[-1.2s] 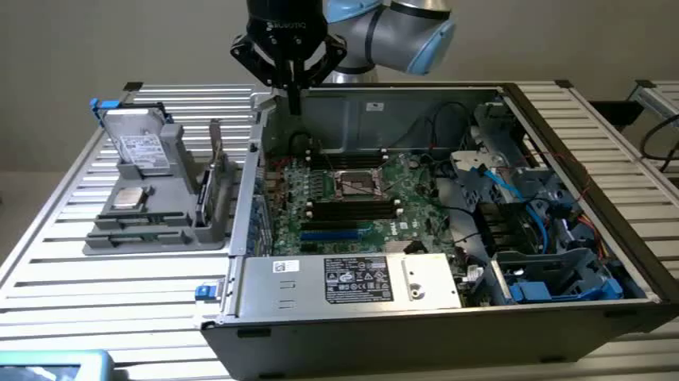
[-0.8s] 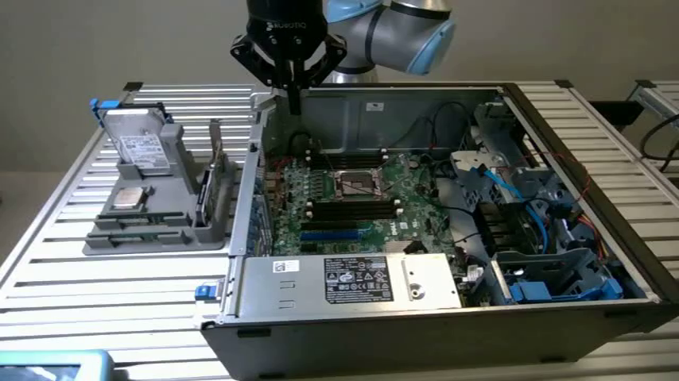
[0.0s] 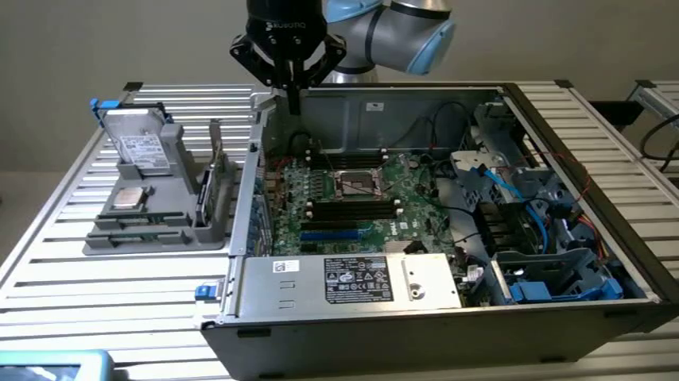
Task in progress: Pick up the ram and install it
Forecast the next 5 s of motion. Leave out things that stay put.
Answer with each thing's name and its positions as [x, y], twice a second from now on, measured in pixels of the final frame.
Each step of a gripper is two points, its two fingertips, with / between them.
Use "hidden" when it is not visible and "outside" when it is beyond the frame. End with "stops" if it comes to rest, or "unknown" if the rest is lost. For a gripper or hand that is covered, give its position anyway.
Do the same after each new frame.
gripper: [295, 111]/[295, 111] [283, 111]/[283, 111] [268, 111]/[267, 111] [251, 112]/[251, 112] [235, 113]/[235, 113] [218, 114]/[217, 114] [200, 115]/[199, 115] [184, 119]/[184, 119] [176, 126]/[176, 126] [173, 130]/[173, 130] [166, 133]/[166, 133]

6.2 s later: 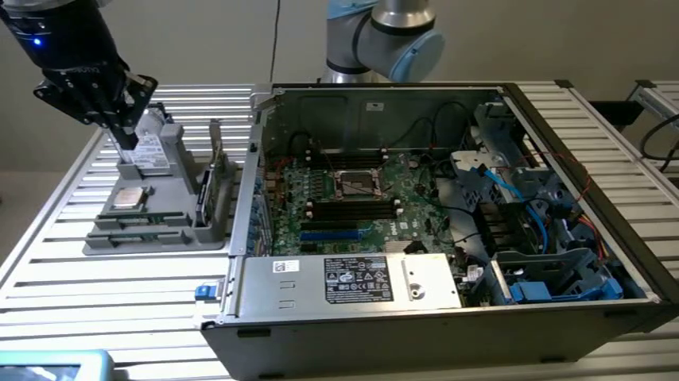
gripper: [133, 145]/[132, 145] [122, 149]/[121, 149] [122, 154]/[121, 154] [124, 159]/[124, 159] [127, 164]/[126, 164] stops

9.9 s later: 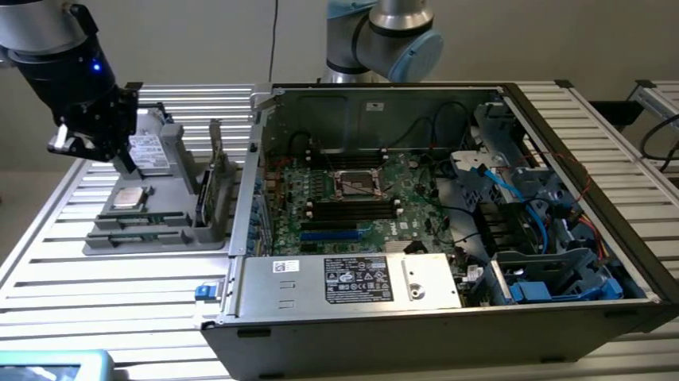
gripper: [127, 170]/[126, 170] [127, 171]/[126, 171] [126, 171]/[126, 172] [126, 171]/[126, 172] [126, 171]/[125, 173] [125, 169]/[117, 181] [128, 172]/[117, 189] [129, 177]/[120, 194] [130, 182]/[121, 200] [131, 188]/[123, 206] [132, 195]/[124, 212]

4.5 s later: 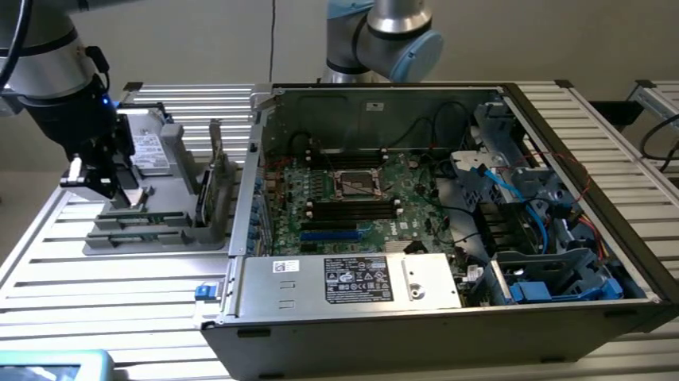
gripper: [131, 188]/[123, 206] [132, 195]/[124, 212] [134, 199]/[127, 217] [136, 202]/[129, 220] [138, 205]/[131, 222] [140, 209]/[133, 226] [142, 213]/[136, 231] [144, 217]/[137, 235] [146, 221]/[140, 239] [148, 225]/[142, 242] [150, 227]/[143, 245]

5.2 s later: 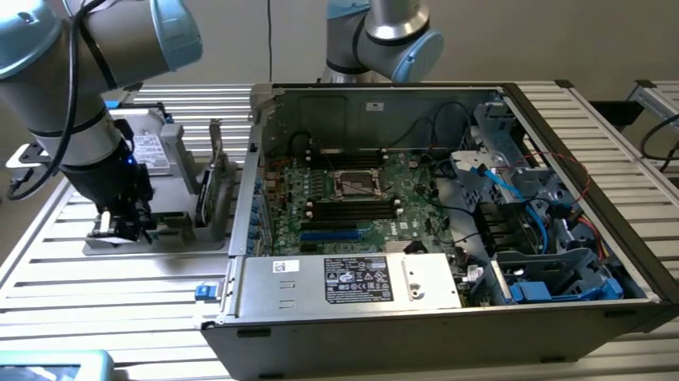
green RAM stick: [136, 236] [135, 234] [133, 232] [132, 229] [127, 223] [119, 214] [111, 203] [104, 195] [105, 187] [109, 176] [114, 167]
gripper: [150, 228]/[144, 245] [148, 234]/[146, 241] [147, 234]/[146, 236] [145, 229]/[144, 231] [139, 222]/[139, 224] [132, 213]/[131, 215] [125, 203]/[125, 205] [120, 194]/[119, 196] [121, 185]/[120, 187] [125, 175]/[124, 177] [135, 162]/[134, 164]

